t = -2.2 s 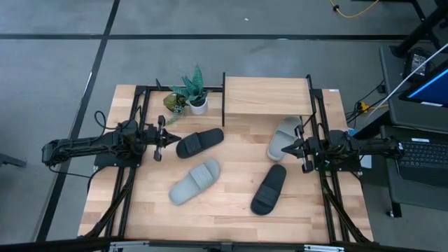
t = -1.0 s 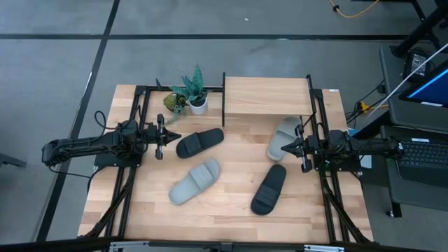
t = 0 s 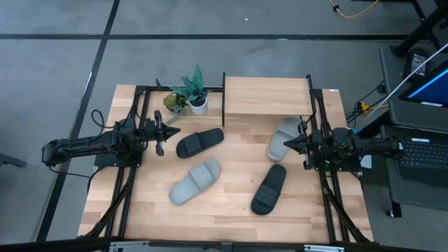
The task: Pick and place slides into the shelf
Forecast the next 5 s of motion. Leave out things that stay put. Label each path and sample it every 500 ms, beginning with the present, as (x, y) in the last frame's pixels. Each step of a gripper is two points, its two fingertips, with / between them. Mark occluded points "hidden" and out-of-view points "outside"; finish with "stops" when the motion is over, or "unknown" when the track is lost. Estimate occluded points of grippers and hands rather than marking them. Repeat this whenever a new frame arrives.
robot's right gripper: (284, 144)/(284, 143) (288, 142)/(288, 141) (287, 144)/(287, 143) (287, 144)/(287, 143) (287, 144)/(287, 143) (288, 142)/(288, 141) (288, 142)/(288, 141) (288, 142)/(288, 141) (287, 138)/(287, 138) (282, 134)/(282, 134) (283, 136)/(284, 136)

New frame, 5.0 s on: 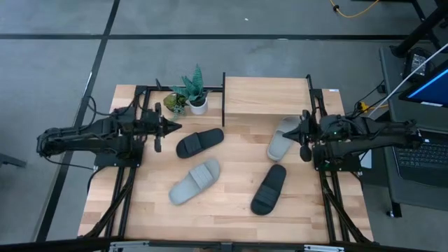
robot's left gripper: (184, 127)/(184, 127) (194, 133)/(194, 133) stops
robot's right gripper: (283, 136)/(284, 136) (285, 145)/(285, 145) (282, 155)/(282, 155) (282, 161)/(283, 161) (279, 157)/(282, 152) (274, 162)/(278, 154) (273, 162)/(277, 154) (272, 162)/(276, 154) (271, 159)/(275, 151) stops

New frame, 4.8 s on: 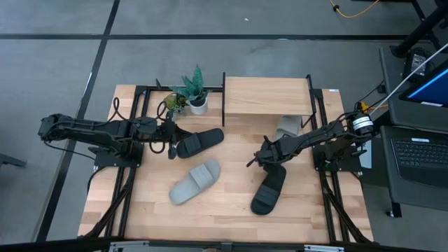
light grey slide sandal: (286, 132) (287, 132) (284, 132) (275, 136) (259, 144) (254, 152) (256, 141) (258, 120) (256, 104) (252, 93) (247, 88)
robot's right gripper: (275, 158)/(279, 151) (274, 157)/(278, 151) (276, 155)/(276, 154) (265, 154)/(265, 153) (257, 164)/(257, 163) (255, 176)/(255, 175) (258, 168)/(258, 167) (261, 148)/(261, 147) (259, 131)/(259, 130) (252, 114)/(252, 112) (246, 101)/(246, 100)

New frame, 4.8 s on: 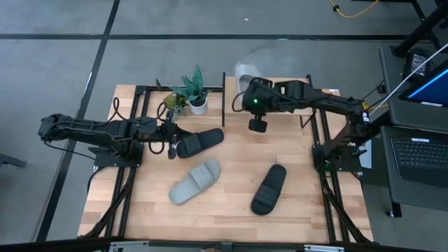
light grey slide sandal: (249, 88) (244, 88) (240, 89) (238, 91) (236, 91) stops
robot's right gripper: (249, 107)/(249, 106) (246, 100)/(246, 99) (242, 104)/(242, 103) (239, 107)/(239, 106) (237, 108)/(237, 107) (238, 103)/(239, 102) (236, 109)/(236, 108) (235, 111)/(235, 110) (234, 113)/(234, 110) (232, 114)/(232, 107) (233, 115)/(233, 104)

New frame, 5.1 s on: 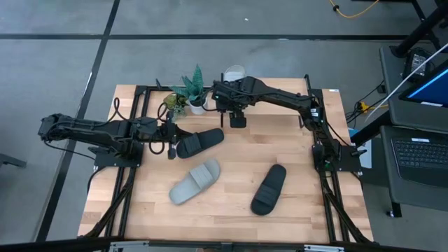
robot's left gripper: (193, 135)/(193, 135) (193, 135)/(193, 135) (193, 135)/(193, 135) (192, 137)/(192, 137) (188, 153)/(188, 153) (181, 164)/(181, 164) (181, 169)/(181, 169) (181, 172)/(181, 172) (176, 177)/(176, 177) (178, 191)/(178, 191) (190, 189)/(190, 189)
robot's right gripper: (234, 113)/(233, 102) (234, 113)/(234, 101) (246, 103)/(246, 102) (242, 124)/(242, 123) (242, 146)/(242, 146) (237, 159)/(237, 158) (233, 162)/(233, 161) stops

